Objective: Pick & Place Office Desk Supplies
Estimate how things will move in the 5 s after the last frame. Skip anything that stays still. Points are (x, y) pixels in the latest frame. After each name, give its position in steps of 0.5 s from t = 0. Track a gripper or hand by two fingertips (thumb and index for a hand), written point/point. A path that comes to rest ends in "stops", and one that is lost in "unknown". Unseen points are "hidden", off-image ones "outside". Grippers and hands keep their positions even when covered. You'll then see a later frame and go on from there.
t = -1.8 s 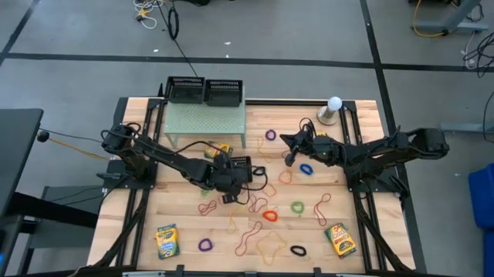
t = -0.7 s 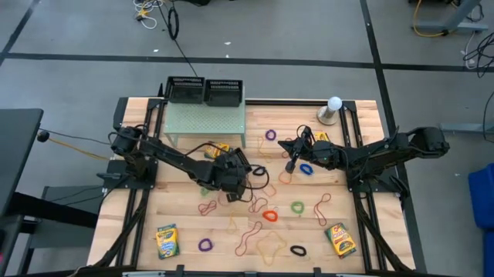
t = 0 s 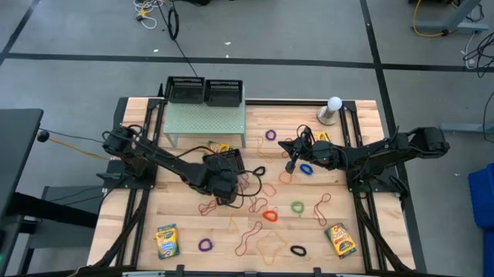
black plastic basket: (225, 165) (215, 148) (206, 131) (200, 117) stops
robot's left gripper: (228, 177)/(228, 178) (212, 170)/(212, 170) (202, 138)/(202, 139) (201, 129)/(201, 130) stops

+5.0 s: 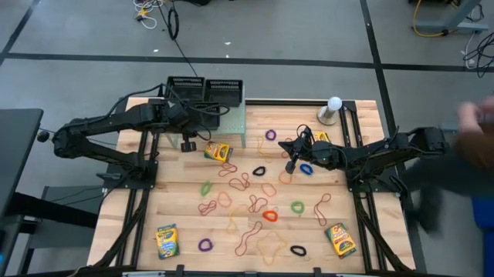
human hand: (476, 109)/(467, 103) (394, 32)/(387, 30) outside outside outside outside outside outside outside outside outside
robot's left gripper: (201, 125)/(201, 129) (201, 125)/(201, 129) (199, 120)/(201, 129) (201, 117)/(203, 126) (222, 153)/(222, 153) (228, 172)/(228, 173) (234, 177)/(234, 178) (241, 190)/(241, 191) (244, 191)/(244, 191) (241, 194)/(241, 196) (240, 181)/(241, 187)

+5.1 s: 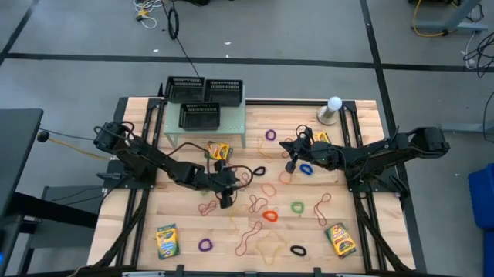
red rubber band: (240, 182) (240, 182) hidden hidden hidden (244, 183) (232, 177) (222, 147) (214, 117) (213, 102) (212, 99)
robot's left gripper: (240, 180)/(241, 187) (248, 182)/(249, 192) (248, 182)/(249, 191) (247, 179)/(248, 188) (247, 182)/(248, 190) (241, 190)/(241, 190) (237, 184)/(237, 185) (228, 150)/(228, 150) (216, 117)/(217, 117) (211, 105)/(212, 105) (206, 98)/(206, 99)

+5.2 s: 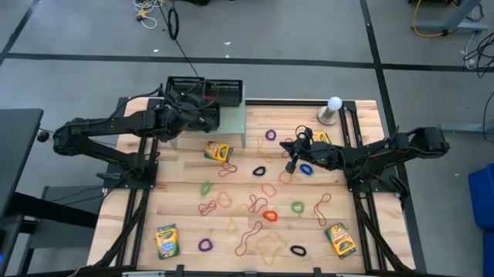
red rubber band: (209, 99) (209, 92) (215, 89) (216, 82) (219, 74) (223, 78) (224, 85) (226, 93) (226, 95) stops
robot's left gripper: (202, 100)/(202, 100) (200, 95)/(200, 95) (208, 85)/(208, 85) (211, 76)/(212, 76) (219, 68)/(220, 68) (228, 76)/(228, 77) (220, 79)/(226, 84) (212, 75)/(220, 83) (218, 80)/(227, 89) (212, 84)/(222, 90) (221, 100)/(224, 105)

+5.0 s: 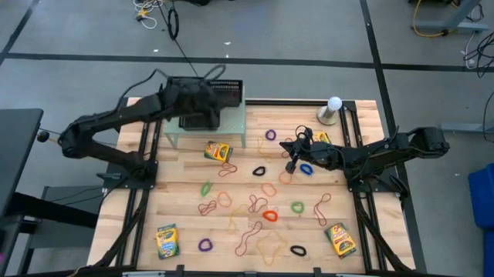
robot's left gripper: (221, 100)/(224, 105) (212, 127)/(213, 129) (212, 144)/(212, 147) (214, 147)/(214, 148) (213, 131)/(213, 132) (220, 161)/(220, 161) (234, 189)/(234, 190) (238, 182)/(238, 182) stops

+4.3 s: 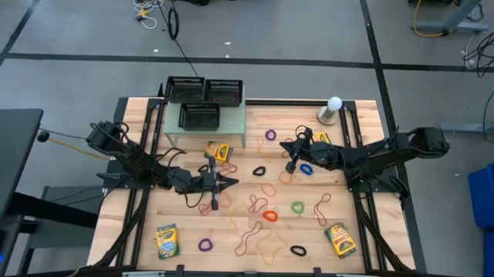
robot's right gripper: (279, 144)/(280, 143) (279, 144)/(280, 143) (279, 143)/(280, 143) (286, 158)/(286, 158) (301, 170)/(304, 167) (299, 174)/(305, 168) (301, 171)/(307, 165) (301, 170)/(302, 169) (298, 170)/(298, 169) (297, 174)/(300, 169) (300, 173)/(301, 169)

